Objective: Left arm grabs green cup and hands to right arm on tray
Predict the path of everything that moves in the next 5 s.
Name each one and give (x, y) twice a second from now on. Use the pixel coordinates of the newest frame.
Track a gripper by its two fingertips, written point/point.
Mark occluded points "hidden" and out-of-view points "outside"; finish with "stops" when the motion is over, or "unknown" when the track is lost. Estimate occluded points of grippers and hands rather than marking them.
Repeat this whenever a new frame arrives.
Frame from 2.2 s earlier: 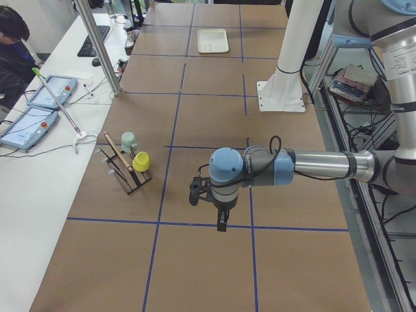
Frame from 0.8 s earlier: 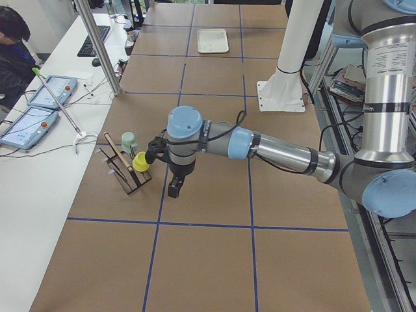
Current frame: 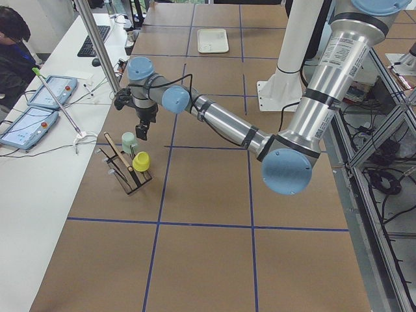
pale green cup: (129, 142) (129, 142) (129, 142) (129, 142) (129, 141) (127, 137) (126, 133) (129, 129) (139, 126) (153, 119) (172, 104)
robot's left gripper: (144, 139)/(153, 123) (123, 137)/(131, 122) (121, 139)/(128, 125) (123, 143)/(129, 130) (126, 146)/(132, 133) (126, 148)/(132, 137) (122, 143)/(127, 133) (121, 129)/(126, 118) (132, 128)/(136, 116) (150, 130)/(152, 117) (171, 118)/(170, 105)
robot's right gripper: (220, 4)/outside (220, 5)/outside (219, 5)/outside (219, 5)/(217, 0) (219, 5)/(217, 0) (219, 5)/(217, 0) (219, 5)/(217, 0) (219, 5)/(217, 0) (215, 6)/(213, 1) (208, 16)/(207, 12) (209, 27)/(209, 27)

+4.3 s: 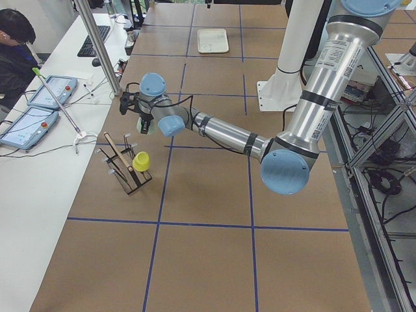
pale green cup: (146, 124) (165, 110) (184, 95) (201, 83) (216, 73) (230, 64) stops
robot's left gripper: (143, 131)/(146, 118) (163, 123)/(163, 110) (185, 104)/(182, 92) (202, 89)/(200, 76) (219, 78)/(217, 66) (230, 72)/(229, 61) stops
robot's right gripper: (210, 11)/(208, 7) (208, 23)/(208, 22) (213, 36)/(213, 38) (223, 37)/(222, 46) (230, 40)/(228, 53) (229, 40)/(228, 55) (225, 43)/(225, 57) (225, 45)/(225, 59) (227, 48)/(227, 61) (228, 51)/(229, 60) (228, 53)/(229, 59)

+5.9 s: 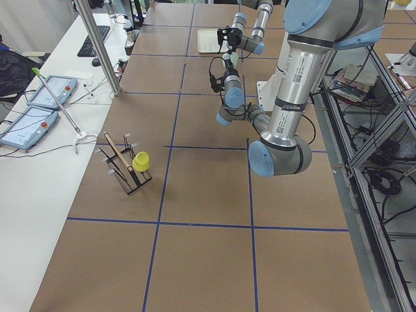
pale green cup: (230, 61) (230, 61) (230, 61) (230, 61) (227, 63) (225, 65) (220, 62) (213, 57) (207, 50) (204, 33) (203, 25)
robot's left gripper: (231, 68)/(228, 57) (230, 69)/(227, 58) (230, 69)/(227, 58) (230, 69)/(227, 58) (227, 71)/(223, 56) (209, 76)/(204, 61) (189, 99)/(183, 84) (179, 117)/(177, 102) (183, 127)/(186, 114) (187, 160)/(193, 144) (198, 203)/(206, 183)
robot's right gripper: (229, 53)/(229, 58) (229, 53)/(229, 57) (229, 53)/(229, 57) (229, 55)/(229, 55) (229, 55)/(229, 55) (226, 57)/(227, 58) (213, 63)/(213, 64) (206, 64)/(206, 64) (208, 51)/(208, 51) (204, 36)/(204, 36) (207, 24)/(207, 24)

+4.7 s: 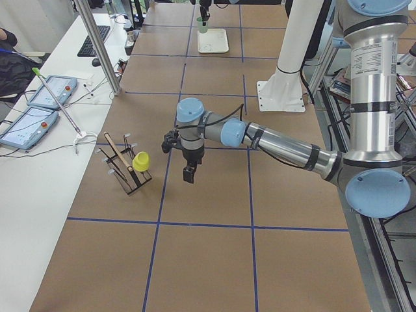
pale green cup: (202, 25) (204, 26) (205, 27) (208, 30) (211, 34) stops
robot's left gripper: (191, 180)/(198, 163) (206, 213)/(212, 191) (210, 215)/(215, 192) (210, 215)/(214, 191) (210, 215)/(214, 191) (210, 215)/(214, 192) (209, 214)/(213, 191) (209, 214)/(213, 191) (210, 215)/(214, 192) (211, 218)/(215, 195) (211, 220)/(215, 197)
robot's right gripper: (205, 28)/(204, 28) (210, 24)/(210, 24) (208, 28)/(208, 28) (209, 34)/(209, 33) (212, 38)/(212, 37) (213, 40)/(212, 37) (215, 34)/(213, 28) (218, 12)/(215, 7) (225, 5)/(223, 1) stops

